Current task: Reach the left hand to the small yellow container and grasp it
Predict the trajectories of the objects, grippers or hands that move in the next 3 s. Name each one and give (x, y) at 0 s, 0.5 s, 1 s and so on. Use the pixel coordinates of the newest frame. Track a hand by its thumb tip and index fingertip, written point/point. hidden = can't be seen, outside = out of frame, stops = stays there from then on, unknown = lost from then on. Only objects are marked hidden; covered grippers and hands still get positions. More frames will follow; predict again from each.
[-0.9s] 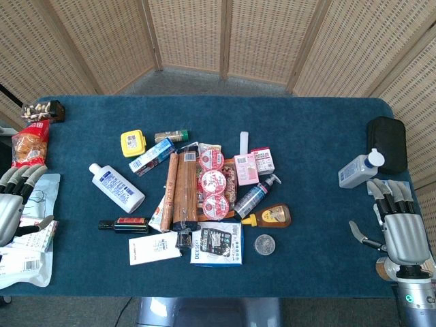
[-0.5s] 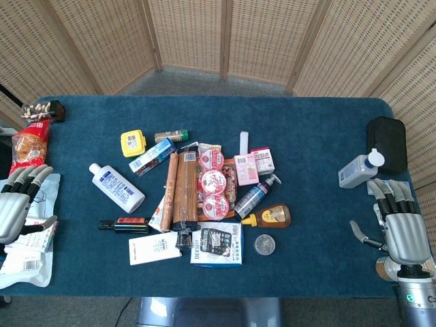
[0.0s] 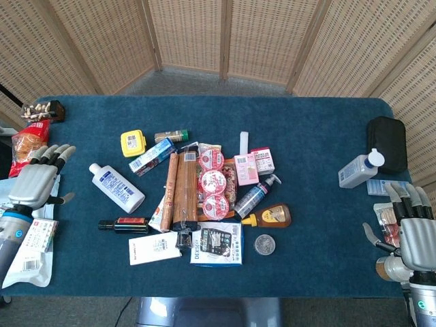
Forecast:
small yellow container: (134, 144) (134, 144) (134, 144) (134, 142) (134, 141) (132, 139) (128, 128)
left robot hand: (74, 194)/(75, 147) (104, 172)/(109, 129) (122, 164)/(126, 124) (132, 158)/(136, 123) (135, 156)/(135, 123) (133, 153)/(130, 121) (130, 143)/(128, 107)
right robot hand: (364, 223)/(386, 184) (380, 227)/(405, 189) (401, 231)/(426, 195) (413, 234)/(435, 199) (417, 236)/(435, 201) (410, 234)/(435, 199) (401, 232)/(431, 198)

